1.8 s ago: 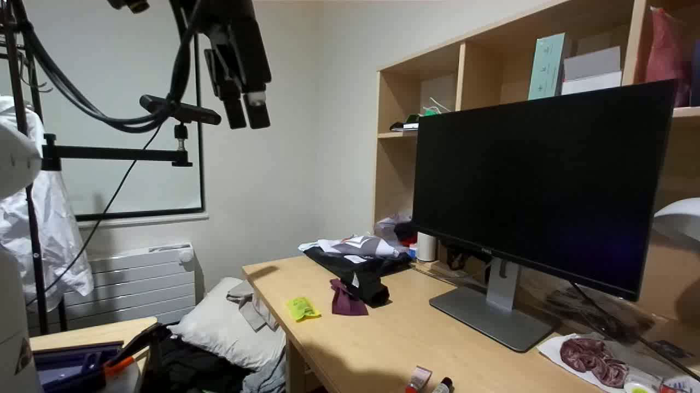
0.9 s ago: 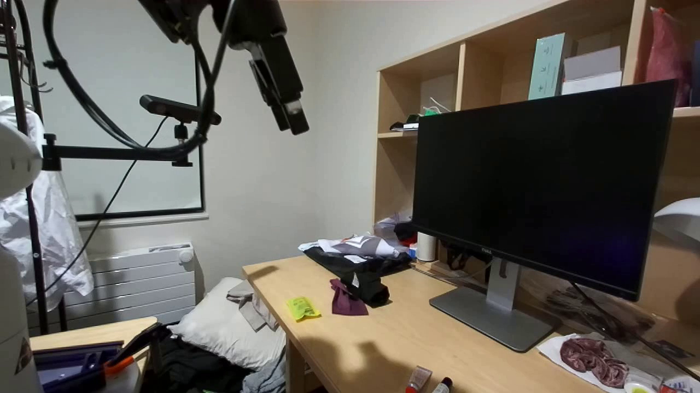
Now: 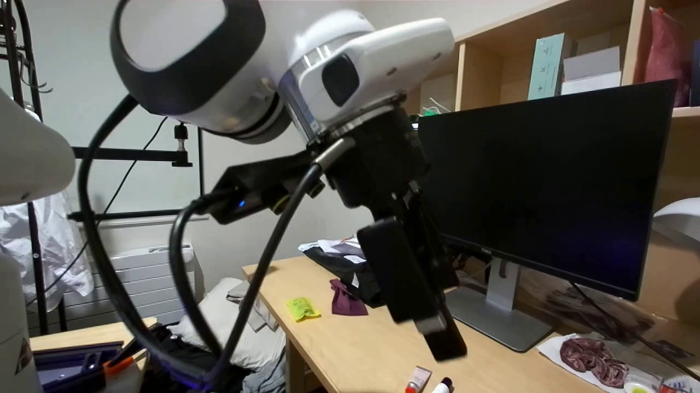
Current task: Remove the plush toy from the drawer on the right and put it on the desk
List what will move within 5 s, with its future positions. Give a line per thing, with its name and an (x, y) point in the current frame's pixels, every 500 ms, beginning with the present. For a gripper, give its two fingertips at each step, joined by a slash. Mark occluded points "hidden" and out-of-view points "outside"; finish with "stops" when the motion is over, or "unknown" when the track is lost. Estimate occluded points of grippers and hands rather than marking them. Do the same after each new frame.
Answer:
gripper: (451, 353)/(450, 290) outside outside outside outside outside outside outside outside outside outside

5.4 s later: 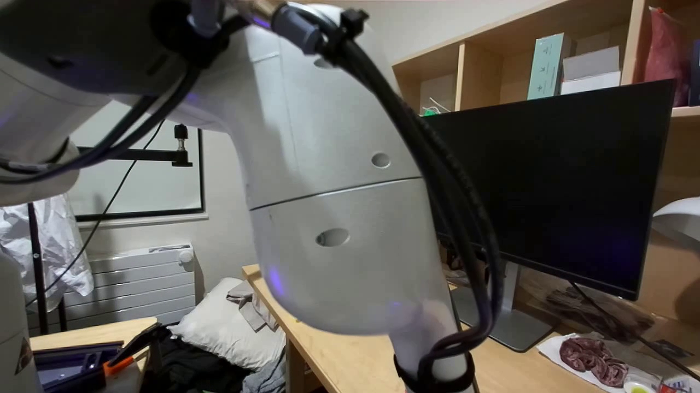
brown and grey plush toy: hidden hidden hidden hidden hidden hidden (324, 369) (330, 338) (336, 334) (361, 341) (373, 335)
gripper: outside outside outside outside outside outside (332, 371)/(332, 365) (335, 339)/(335, 335) (346, 333)/(344, 328) (371, 340)/(369, 336) (389, 341)/(380, 328)

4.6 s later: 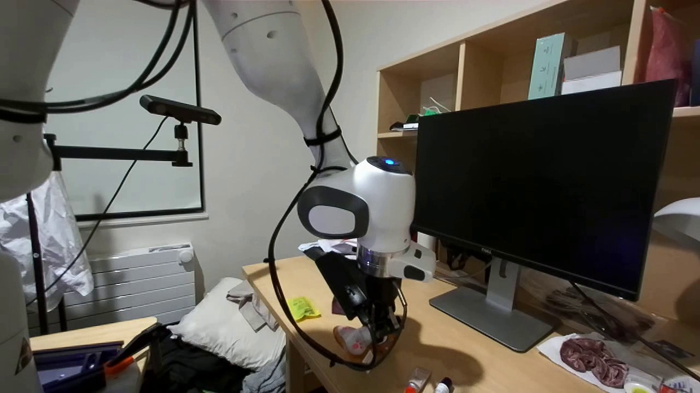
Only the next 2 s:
gripper: (376, 341)/(374, 337) (390, 342)/(379, 325) (395, 339)/(375, 309) (396, 307)/(375, 280) (387, 297)/(362, 279)

